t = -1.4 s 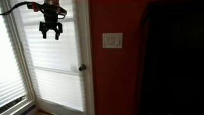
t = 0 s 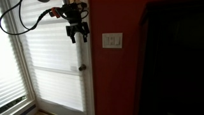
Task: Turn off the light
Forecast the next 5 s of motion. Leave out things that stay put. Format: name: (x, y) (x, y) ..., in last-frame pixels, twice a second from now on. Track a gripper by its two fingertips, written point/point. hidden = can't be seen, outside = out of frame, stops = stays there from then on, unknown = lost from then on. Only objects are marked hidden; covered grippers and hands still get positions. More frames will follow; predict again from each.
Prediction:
gripper: (85, 42)/(75, 43) (97, 39)/(86, 39) (108, 40)/(99, 39) (107, 42)/(102, 41) (107, 40)/(107, 40) (111, 42)/(111, 42) (120, 44)/(120, 44) (120, 45)/(120, 45) (118, 43)/(118, 43) stops

